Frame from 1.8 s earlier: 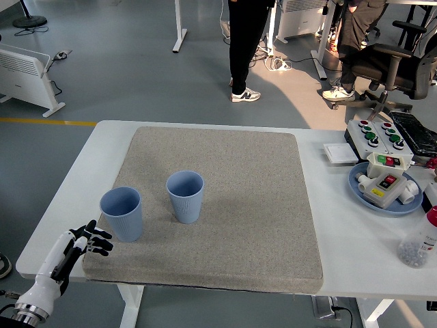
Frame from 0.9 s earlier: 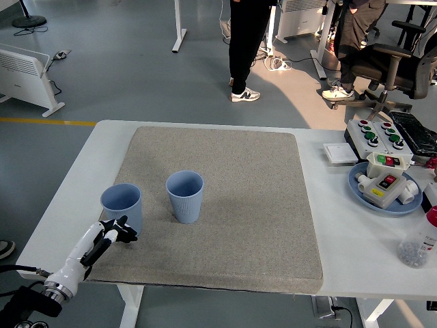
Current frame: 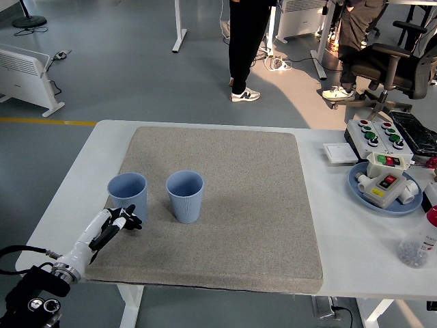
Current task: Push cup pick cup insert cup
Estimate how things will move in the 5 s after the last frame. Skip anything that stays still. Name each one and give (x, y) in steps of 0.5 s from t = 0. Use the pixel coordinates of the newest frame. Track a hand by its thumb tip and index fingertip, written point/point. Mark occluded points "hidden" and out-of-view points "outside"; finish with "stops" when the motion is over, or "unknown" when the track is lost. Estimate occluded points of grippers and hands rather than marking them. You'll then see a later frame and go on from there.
light blue ribbed cup: (128, 198) (132, 190) (135, 183) (138, 178) (139, 175) stops
black and white robot hand: (132, 206)/(141, 222) (135, 194)/(142, 209) (136, 183)/(144, 198) (141, 179)/(150, 194) (146, 176)/(155, 192) (146, 176)/(156, 191) (119, 159)/(130, 173) (190, 168)/(184, 146) (188, 216)/(211, 170) (186, 207)/(212, 173) (179, 207)/(201, 180)

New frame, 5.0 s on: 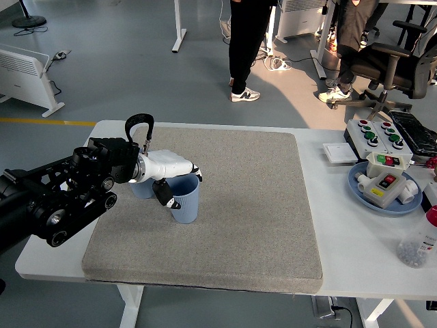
light blue ribbed cup: (182, 196) (185, 190) (162, 157) (141, 132) (135, 135) (133, 140) (135, 144) (138, 148) (139, 163) (139, 167) (139, 167)
black and white robot hand: (179, 207)/(201, 180) (182, 202)/(205, 174) (159, 169)/(181, 140) (139, 142)/(160, 114) (133, 145)/(154, 118) (131, 151)/(151, 124) (134, 156)/(153, 129) (137, 160)/(155, 133) (146, 161)/(160, 118) (156, 115)/(148, 74) (102, 58)/(109, 52)

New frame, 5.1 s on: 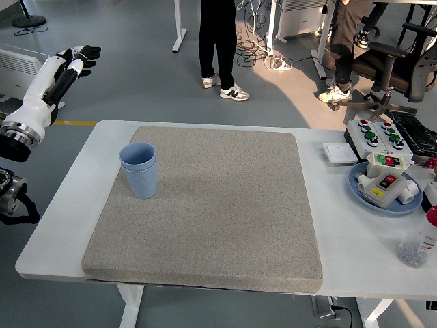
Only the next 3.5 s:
black and white robot hand: (88, 47)/(100, 49) (54, 132)/(77, 128) (56, 196)/(78, 191) (69, 204)/(90, 200) (64, 208)/(85, 203) (60, 210)/(80, 206) (55, 207)/(75, 203) (52, 203)/(72, 198)

